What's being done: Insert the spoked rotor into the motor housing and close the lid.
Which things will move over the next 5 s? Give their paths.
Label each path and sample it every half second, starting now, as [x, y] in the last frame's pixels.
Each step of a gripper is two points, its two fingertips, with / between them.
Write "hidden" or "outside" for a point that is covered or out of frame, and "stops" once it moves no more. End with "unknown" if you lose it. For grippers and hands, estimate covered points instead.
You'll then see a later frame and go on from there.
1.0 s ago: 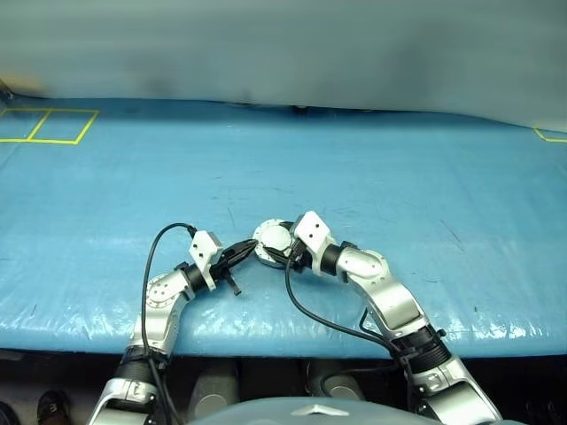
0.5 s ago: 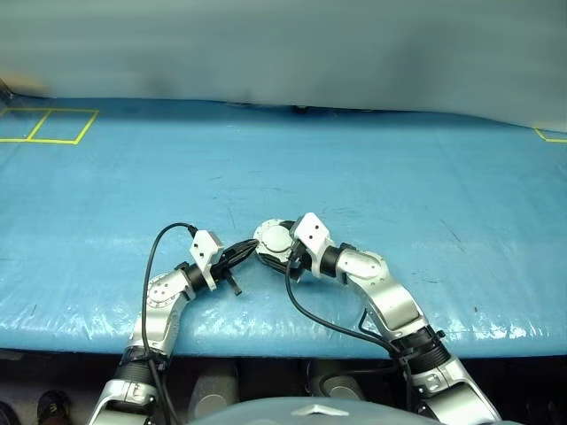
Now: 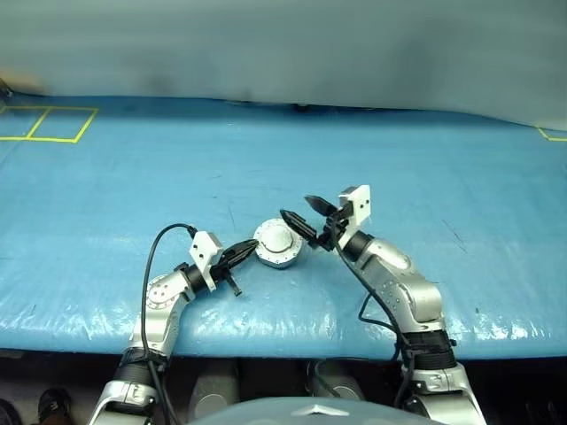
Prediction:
round silver motor housing with lid: [277, 243] [278, 243] [277, 243] [283, 233] [288, 219] [269, 218] [253, 220] [219, 210] [172, 197] [200, 186] [204, 184]
left gripper: [258, 240]/[259, 242] [258, 238]/[259, 241] [257, 240]/[258, 242] [242, 226]/[243, 231] [226, 206]/[225, 216] [239, 207]/[237, 222] [252, 209]/[248, 227] [218, 198]/[217, 215] [169, 182]/[173, 199] [200, 166]/[201, 183] [202, 166]/[203, 180]
right gripper: [280, 210]/[304, 197] [290, 231]/[296, 236] [292, 235]/[294, 250] [300, 226]/[301, 243] [306, 214]/[306, 231] [288, 213]/[291, 228] [273, 214]/[276, 229] [288, 206]/[291, 219] [304, 198]/[306, 210] [304, 203]/[306, 216] [302, 205]/[305, 218]

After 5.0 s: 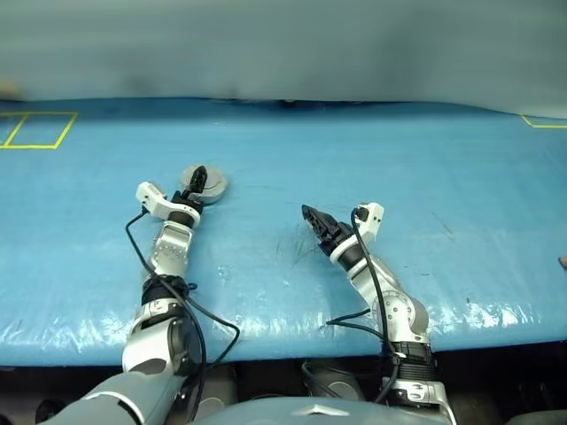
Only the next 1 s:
left gripper: [202, 166]/[203, 180] [170, 186]/[147, 197] [273, 236]/[252, 207]
right gripper: [302, 205]/[305, 218] [306, 197]/[322, 198] [315, 234]/[341, 209]

